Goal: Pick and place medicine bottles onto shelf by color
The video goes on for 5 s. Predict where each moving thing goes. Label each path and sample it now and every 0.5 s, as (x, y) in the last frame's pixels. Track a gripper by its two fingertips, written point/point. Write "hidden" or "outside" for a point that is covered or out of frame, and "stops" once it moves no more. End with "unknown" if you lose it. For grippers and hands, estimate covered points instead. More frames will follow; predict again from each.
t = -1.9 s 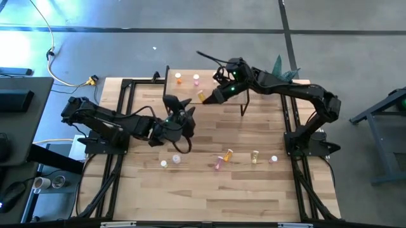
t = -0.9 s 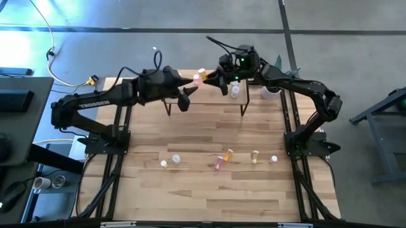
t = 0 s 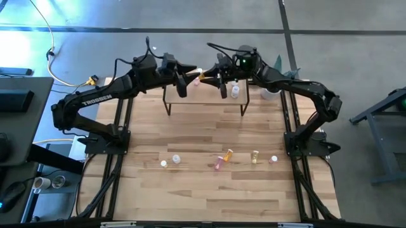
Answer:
orange bottle with white cap: (200, 74) (200, 74) (199, 73) (197, 73) (189, 76) (181, 79) (176, 82) (177, 84) (178, 86) stops
robot's left gripper: (197, 67)/(200, 73) (201, 68)/(204, 74) (201, 67)/(203, 73) (201, 68)/(203, 72) (200, 68)/(202, 72) (184, 68)/(186, 72) (177, 82)/(180, 85) stops
robot's right gripper: (200, 81)/(200, 77) (198, 78)/(198, 75) (198, 80)/(198, 76) (198, 80)/(198, 76) (198, 81)/(198, 75) (202, 77)/(203, 70) (206, 70)/(207, 63) stops

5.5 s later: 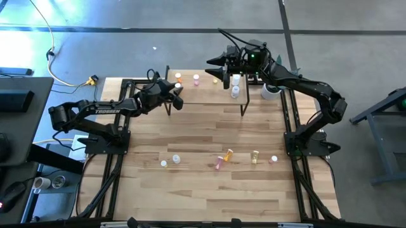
robot's left gripper: (179, 84)/(183, 87) (178, 80)/(183, 85) (178, 78)/(184, 82) (171, 71)/(176, 75) (164, 75)/(168, 83) (171, 97)/(172, 105) (174, 111)/(174, 119) (174, 112)/(174, 120) (174, 112)/(174, 120) (174, 109)/(174, 116) (173, 107)/(174, 114)
robot's right gripper: (206, 70)/(207, 62) (206, 70)/(207, 62) (206, 70)/(207, 62) (208, 72)/(210, 64) (211, 90)/(212, 84) (212, 114)/(216, 110) (227, 129)/(234, 125) (246, 137)/(253, 131) (261, 138)/(267, 132) (268, 149)/(274, 144) (272, 156)/(278, 152)

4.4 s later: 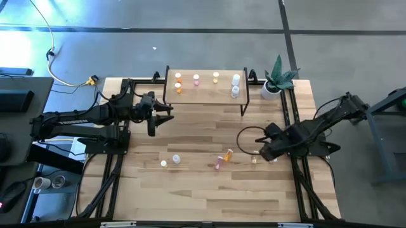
pink bottle with white cap: (273, 160) (273, 160) (273, 160) (273, 160) (273, 160) (272, 160) (271, 160) (269, 161) (265, 166) (250, 158) (233, 146)
robot's right gripper: (267, 147)/(273, 142) (272, 155)/(278, 151) (274, 162)/(281, 159) (271, 169)/(278, 165) (269, 168)/(276, 164) (268, 164)/(275, 160) (266, 160)/(273, 156) (267, 157)/(271, 156) (264, 162)/(267, 161) (251, 163)/(255, 161) (232, 153)/(235, 152)

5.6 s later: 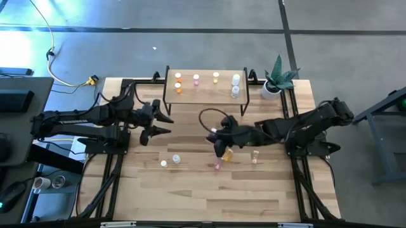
pink bottle with white cap: (213, 133) (207, 122) (202, 111) (203, 110) (204, 109) (204, 110) (204, 112) (203, 114) (202, 115) stops
robot's left gripper: (174, 124)/(171, 132) (180, 126)/(177, 134) (189, 114)/(187, 123) (196, 115)/(195, 124) (201, 115)/(201, 123) (201, 115)/(201, 123) (201, 115)/(201, 122) (201, 118)/(200, 123) (201, 120)/(200, 124) stops
robot's right gripper: (207, 137)/(209, 135) (196, 116)/(198, 113) (197, 115)/(197, 112) (198, 114)/(198, 111) (198, 114)/(199, 111) (199, 114)/(200, 112) (200, 118)/(200, 116) (198, 120)/(199, 118) stops

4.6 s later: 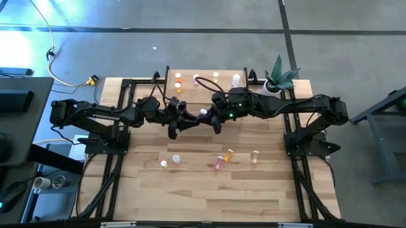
pink bottle with white cap: (202, 115) (200, 115) (200, 115) (199, 112) (198, 105) (197, 100) (197, 99) (196, 92) stops
robot's left gripper: (201, 122)/(200, 125) (201, 122)/(200, 125) (201, 122)/(200, 124) (201, 120)/(200, 122) (200, 110)/(200, 112) (200, 106)/(199, 109) (199, 103)/(199, 107) (197, 94)/(198, 97) stops
robot's right gripper: (197, 119)/(197, 117) (195, 120)/(196, 118) (195, 120)/(196, 117) (195, 119)/(197, 114) (198, 111)/(200, 106) (203, 102)/(205, 97) (208, 76)/(210, 69) (210, 62)/(212, 53) (201, 81)/(201, 73) (196, 90)/(195, 82) (194, 91)/(194, 83)

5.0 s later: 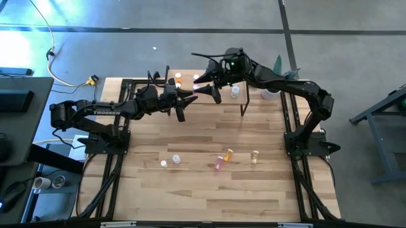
pink bottle with white cap: (195, 91) (195, 91) (195, 91) (197, 87) (201, 77) (201, 76) (197, 86) (195, 87) stops
robot's left gripper: (197, 93)/(198, 96) (197, 93)/(198, 96) (197, 93)/(198, 96) (194, 91)/(197, 97) (182, 77)/(187, 85) (167, 65)/(173, 73) stops
robot's right gripper: (194, 91)/(194, 83) (194, 92)/(193, 85) (194, 91)/(193, 86) (195, 87)/(195, 83) (199, 75)/(200, 71) (199, 75)/(201, 72) (194, 85)/(196, 82) (190, 86)/(193, 83) (191, 88)/(193, 85) stops

